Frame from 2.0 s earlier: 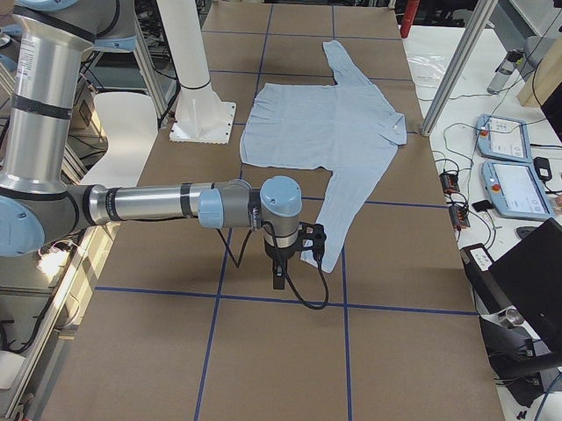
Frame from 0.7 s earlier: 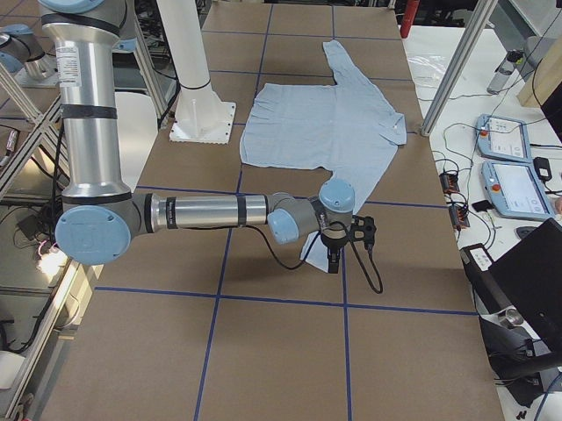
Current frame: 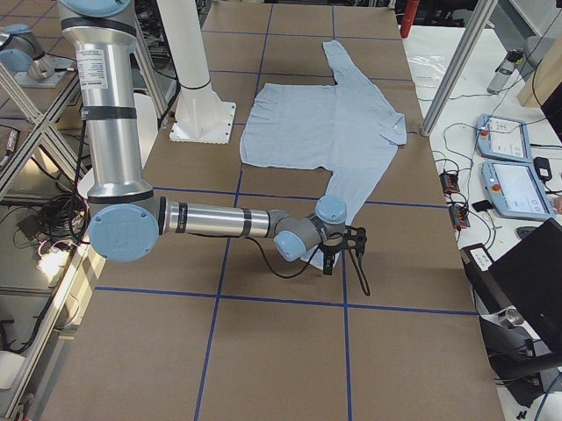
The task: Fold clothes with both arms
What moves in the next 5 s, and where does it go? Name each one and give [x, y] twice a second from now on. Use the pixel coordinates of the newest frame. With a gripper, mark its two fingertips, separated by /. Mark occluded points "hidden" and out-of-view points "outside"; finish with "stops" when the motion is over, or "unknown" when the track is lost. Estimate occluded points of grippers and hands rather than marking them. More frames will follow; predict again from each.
light blue shirt: [327, 136] [327, 136] [327, 136] [327, 135] [327, 134] [326, 131] [325, 128] stops
robot's right gripper: [331, 249]/[328, 270] [326, 257]/[323, 276] [324, 258]/[322, 273] [326, 258]/[326, 259] [342, 219]/[342, 219] [351, 164]/[351, 164] [355, 125]/[355, 125] [351, 98]/[351, 98] [344, 87]/[344, 87] [342, 75]/[342, 88] [349, 83]/[349, 96]

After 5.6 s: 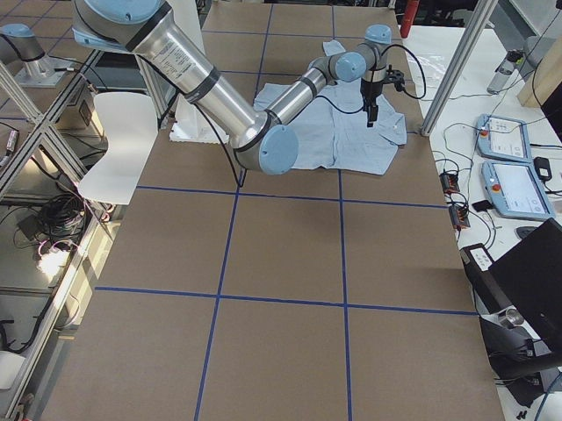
robot's left gripper: outside/[334, 6] [341, 8]/[337, 15] [339, 23]/[337, 30] [334, 32]/[332, 39] [330, 38]/[328, 45] [325, 41]/[324, 47] [324, 42]/[322, 47] [323, 43]/[322, 47] [324, 45]/[324, 45] [329, 43]/[329, 43] [340, 44]/[340, 44]
robot's right gripper: [365, 113]/[369, 128] [348, 151]/[357, 169] [312, 191]/[319, 213] [291, 214]/[295, 239] [291, 217]/[294, 243] [290, 218]/[293, 244] [291, 218]/[294, 244] stops

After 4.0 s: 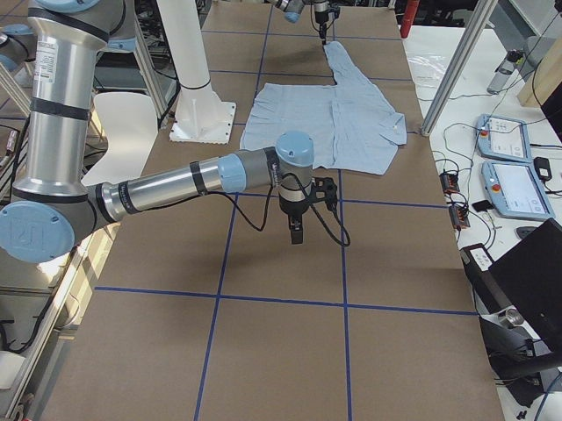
robot's left gripper: [324, 45]/[324, 45] [328, 43]/[328, 43] [339, 44]/[339, 44] [354, 45]/[354, 45] [356, 63]/[356, 63] [345, 92]/[345, 92] [321, 122]/[321, 122] [308, 127]/[307, 130] [303, 106]/[298, 111] [300, 84]/[295, 91] [292, 68]/[288, 75]
robot's right gripper: [292, 216]/[296, 242] [292, 214]/[296, 241] [292, 214]/[295, 240] [292, 213]/[295, 240] [292, 213]/[295, 240] [292, 214]/[295, 240] [293, 215]/[295, 242] [297, 211]/[298, 238] [301, 190]/[298, 214] [282, 171]/[277, 191] [262, 163]/[255, 181]

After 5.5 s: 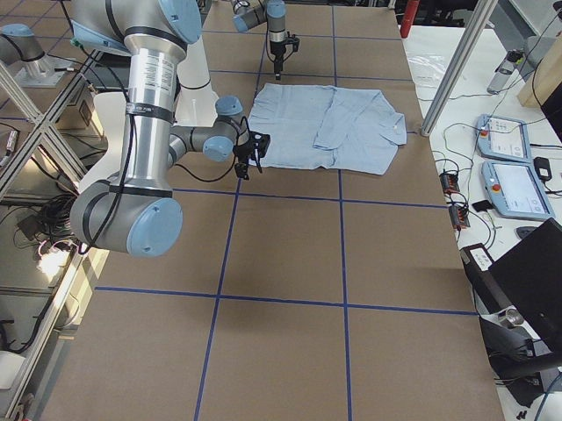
robot's left gripper: [281, 73]/[278, 81] [271, 80]/[270, 87] [269, 84]/[269, 88] [269, 85]/[269, 88] [268, 85]/[267, 88] [267, 87]/[267, 87] stops
robot's right gripper: [254, 161]/[247, 179] [254, 161]/[247, 179] [253, 161]/[246, 179] [253, 161]/[246, 179] [252, 161]/[245, 178] [251, 161]/[244, 178] [252, 158]/[245, 175] [256, 159]/[250, 171] [253, 160]/[249, 169] [250, 159]/[248, 163] [245, 157]/[245, 157]

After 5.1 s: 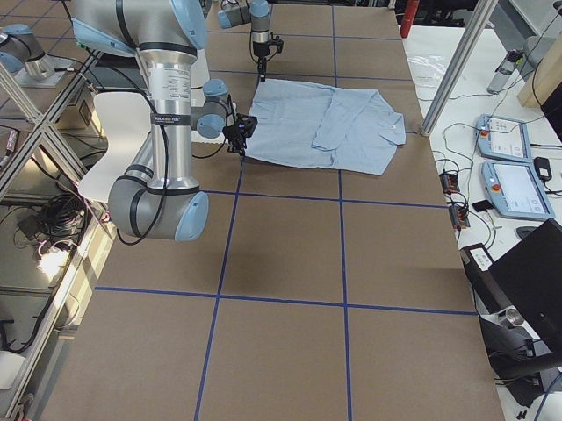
light blue shirt: [321, 127] [308, 126] [295, 126] [306, 130] [314, 133] stops
robot's left gripper: [263, 83]/[263, 83] [240, 70]/[239, 70] [245, 58]/[245, 58] [294, 56]/[294, 56] [322, 60]/[322, 61] [336, 79]/[336, 79] [335, 87]/[335, 87] [333, 88]/[333, 89] [324, 80]/[321, 85] [306, 80]/[302, 86] [293, 87]/[291, 93]
robot's right gripper: [243, 155]/[243, 155] [217, 130]/[217, 130] [222, 110]/[222, 110] [275, 113]/[275, 114] [310, 123]/[310, 123] [326, 145]/[326, 145] [334, 165]/[334, 165] [336, 165]/[334, 168] [341, 157]/[336, 171] stops

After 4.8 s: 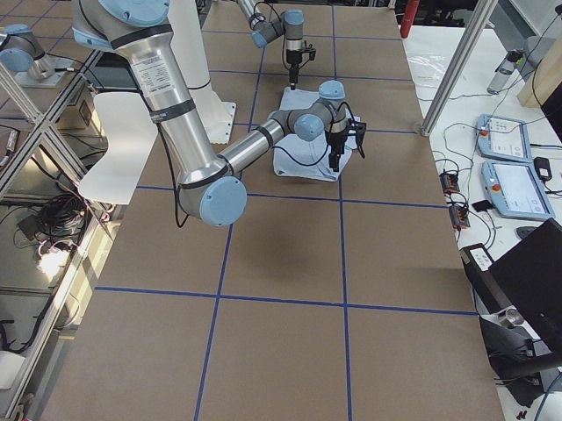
light blue shirt: [314, 134] [314, 134] [314, 134] [316, 125] [317, 112] [326, 107] [337, 104] [347, 102] stops
robot's left gripper: [296, 85]/[293, 91] [291, 90]/[290, 95] [288, 95]/[287, 98] [288, 93]/[288, 93] [319, 72]/[319, 72] [360, 70]/[360, 70] [383, 62]/[382, 65] [376, 54]/[373, 63] stops
robot's right gripper: [341, 155]/[336, 171] [341, 154]/[336, 170] [341, 154]/[336, 171] [341, 154]/[336, 170] [340, 152]/[335, 169] [339, 147]/[334, 164] [340, 139]/[334, 155] [346, 121]/[338, 135] [346, 116]/[336, 128] [342, 118]/[333, 129] [340, 119]/[333, 128]

